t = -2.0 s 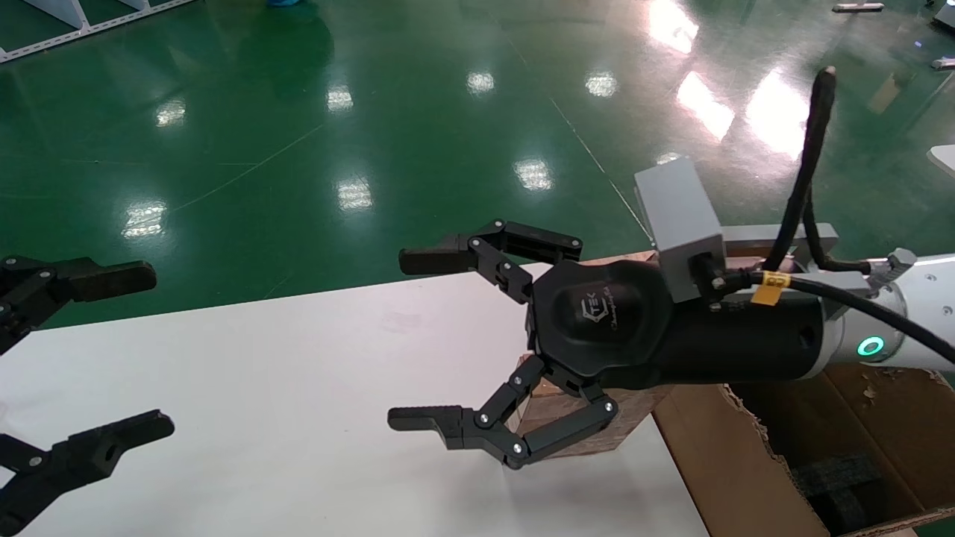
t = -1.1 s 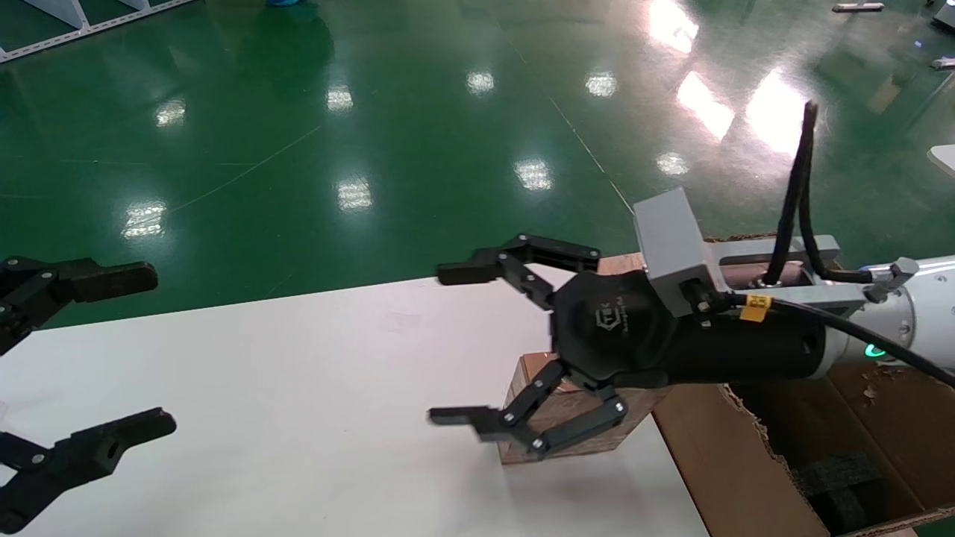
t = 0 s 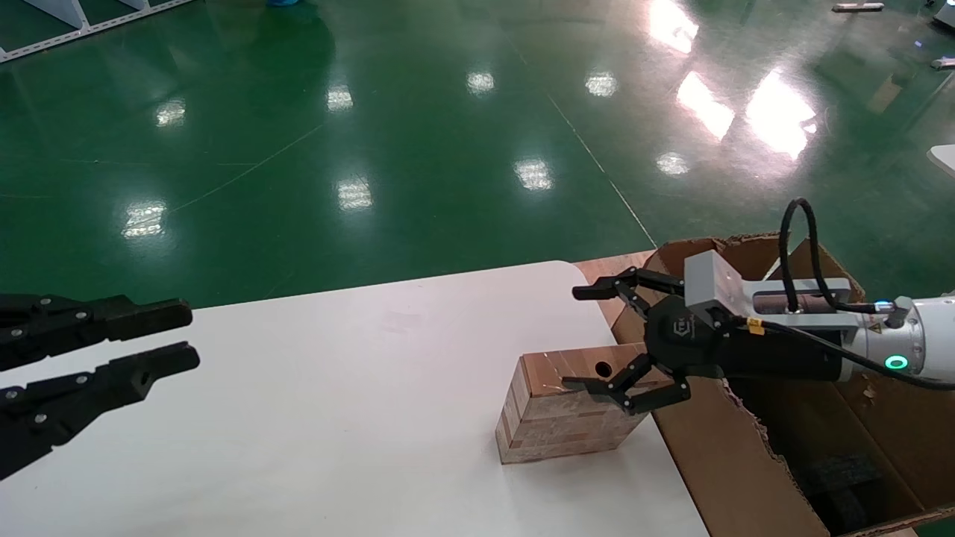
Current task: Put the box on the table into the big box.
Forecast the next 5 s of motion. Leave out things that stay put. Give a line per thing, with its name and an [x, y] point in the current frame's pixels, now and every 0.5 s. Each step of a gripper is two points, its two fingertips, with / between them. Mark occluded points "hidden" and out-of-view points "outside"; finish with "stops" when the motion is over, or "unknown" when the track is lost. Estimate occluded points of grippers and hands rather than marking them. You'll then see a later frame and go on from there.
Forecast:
robot's left gripper: [94, 362]/[89, 316] [96, 343]/[95, 332] [96, 341]/[95, 334] [96, 341]/[95, 334] [96, 341]/[95, 334] [96, 341]/[95, 334] [96, 341]/[95, 334] [96, 341]/[95, 334] [96, 341]/[95, 334] [96, 351]/[93, 325] [88, 380]/[79, 303]
robot's right gripper: [561, 376]/[569, 307] [573, 369]/[584, 306] [562, 370]/[573, 308] [563, 378]/[573, 313] [572, 391]/[581, 326] [577, 406]/[583, 341] [577, 415]/[581, 348] [579, 421]/[583, 355] stops

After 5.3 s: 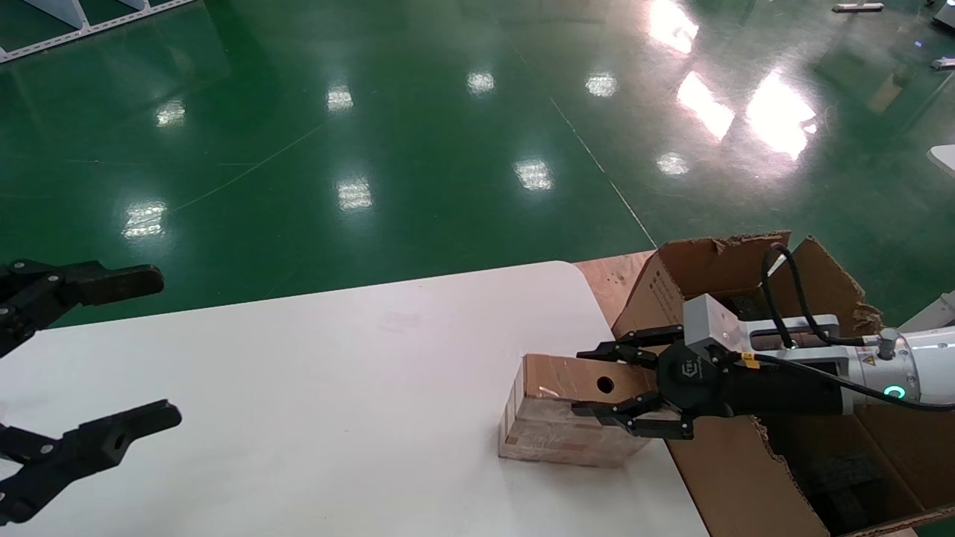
small brown cardboard box: [577, 410] [580, 347] [689, 233] [870, 254] [843, 303] [882, 318] [862, 342] [874, 351] [874, 368] [871, 377] [871, 386]
robot's left gripper: [77, 399]/[67, 292] [65, 416]/[54, 284] stops
robot's right gripper: [576, 410]/[579, 367] [564, 348]/[567, 320] [703, 166]/[718, 143] [850, 208]/[871, 194] [851, 257]/[871, 249] [884, 271]/[907, 265] [877, 289]/[900, 285] [884, 300]/[907, 297] [886, 320]/[909, 317] [882, 337]/[906, 334] [880, 355]/[903, 352]

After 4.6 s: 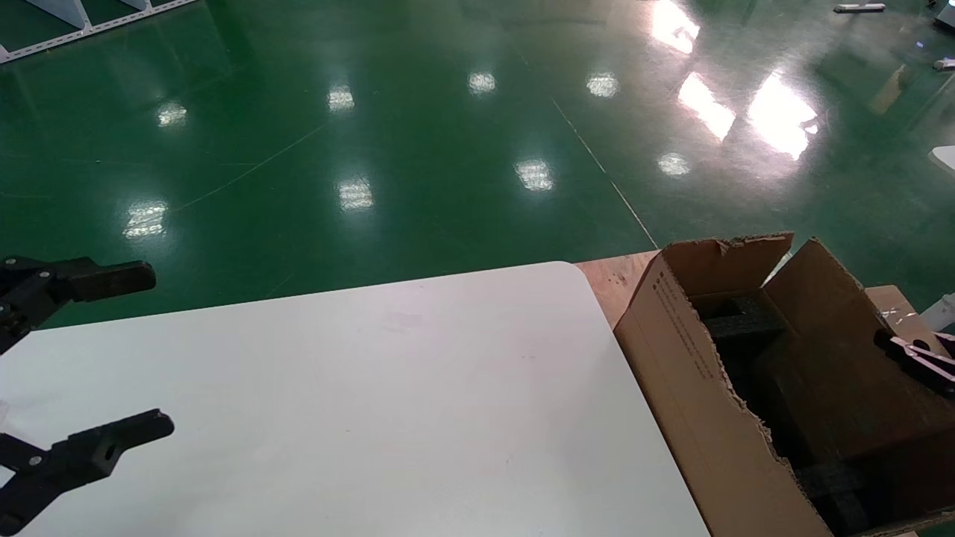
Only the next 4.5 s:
small brown cardboard box: [870, 379] [871, 388] [870, 392] [795, 400] [792, 403] [789, 407] stops
robot's right gripper: [881, 341]/[904, 338] [880, 357]/[903, 354] [879, 361]/[902, 358] [875, 364]/[908, 359] [857, 348]/[904, 338] [798, 255]/[848, 231] [775, 214]/[828, 182] [672, 208]/[712, 172] [555, 225]/[583, 171] [459, 297]/[476, 208]

